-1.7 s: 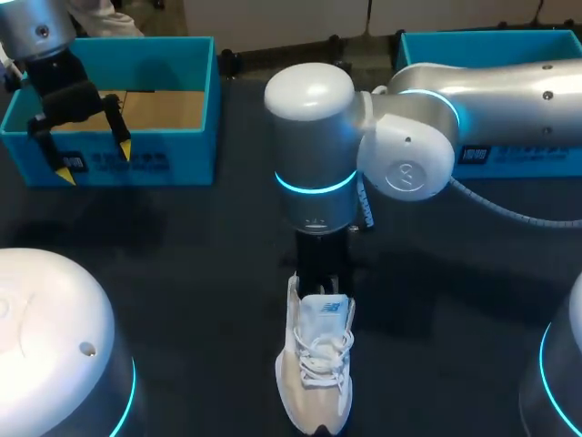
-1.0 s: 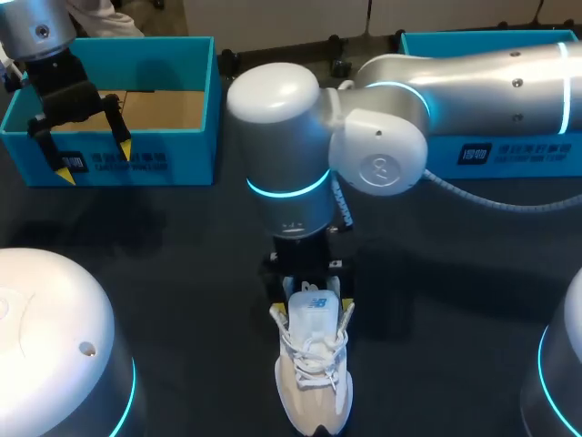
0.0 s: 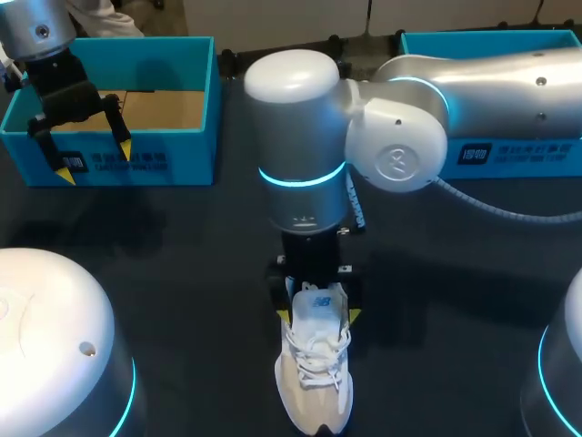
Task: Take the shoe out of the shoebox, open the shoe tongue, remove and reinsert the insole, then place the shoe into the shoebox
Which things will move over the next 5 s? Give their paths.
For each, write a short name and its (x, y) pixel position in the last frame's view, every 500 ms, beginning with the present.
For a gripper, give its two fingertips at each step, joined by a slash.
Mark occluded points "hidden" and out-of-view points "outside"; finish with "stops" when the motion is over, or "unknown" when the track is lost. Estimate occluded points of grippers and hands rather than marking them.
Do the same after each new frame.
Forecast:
robot's right gripper: (292, 321)/(347, 320) (285, 337)/(343, 335) (308, 340)/(336, 339) (313, 325)/(329, 325) (310, 320)/(324, 320) (310, 322)/(326, 321) (301, 328)/(318, 326) (307, 310)/(326, 307) (311, 278)/(338, 274) (303, 275)/(347, 246) (312, 278)/(335, 236)

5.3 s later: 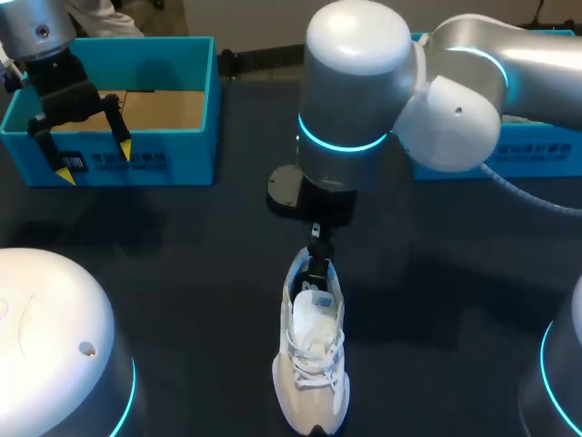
white and beige sneaker: (312, 344) (312, 344) (312, 344) (327, 329) (343, 314) (358, 299) (398, 253) (416, 242) (461, 188) (486, 139) (500, 111)
robot's left gripper: (123, 160)/(76, 181) (123, 160)/(76, 181) (123, 160)/(76, 181) (123, 160)/(76, 181) (123, 160)/(76, 181) (123, 160)/(76, 181) (123, 160)/(76, 181) (117, 146)/(77, 171) (84, 120)/(62, 148) (62, 113)/(66, 140) (39, 113)/(69, 132)
robot's right gripper: (317, 275)/(325, 230) (314, 274)/(308, 232) (312, 276)/(308, 242) (314, 277)/(313, 257) (317, 271)/(317, 264) (342, 226)/(341, 220) (371, 181)/(370, 175) (387, 169)/(386, 162) (425, 121)/(422, 115) (447, 79)/(444, 73) (464, 56)/(462, 50)

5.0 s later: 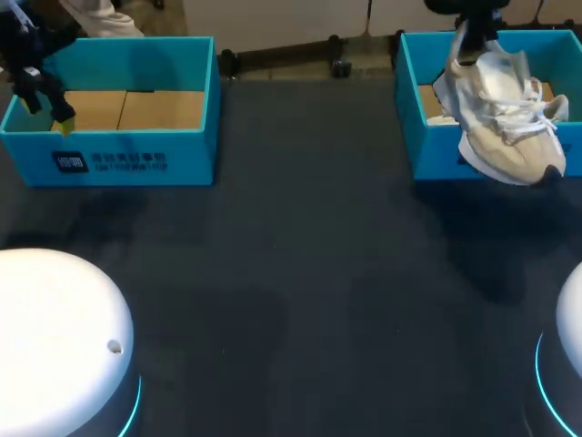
white and beige sneaker: (500, 111) (513, 84) (527, 61) (533, 47) (533, 38) (532, 27) (531, 16) (525, 16) (516, 24) (507, 31) (504, 34)
robot's left gripper: (39, 113)/(69, 132) (6, 110)/(51, 111) outside/(49, 109) stops
robot's right gripper: (464, 56)/(462, 50) (490, 34)/(488, 28) (508, 17)/(507, 12) (510, 15)/(509, 11) (556, 2)/outside (578, 2)/outside outside outside (569, 29)/(576, 27) stops

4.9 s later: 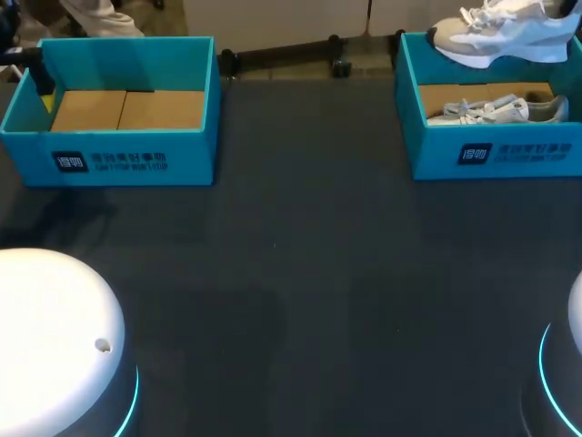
white and beige sneaker: (506, 32) (499, 40) (501, 46) (498, 57) (494, 64) (491, 72) (489, 79) (488, 85) stops
robot's right gripper: (571, 28)/(578, 27) (565, 33)/(572, 32) (571, 40)/(578, 39) (564, 49)/(571, 48) (563, 58)/(570, 57) (556, 69)/(563, 68) (550, 79)/(557, 78) (550, 88)/(557, 87) (547, 91)/(554, 90) (543, 95)/(552, 94) (532, 84)/(571, 79)

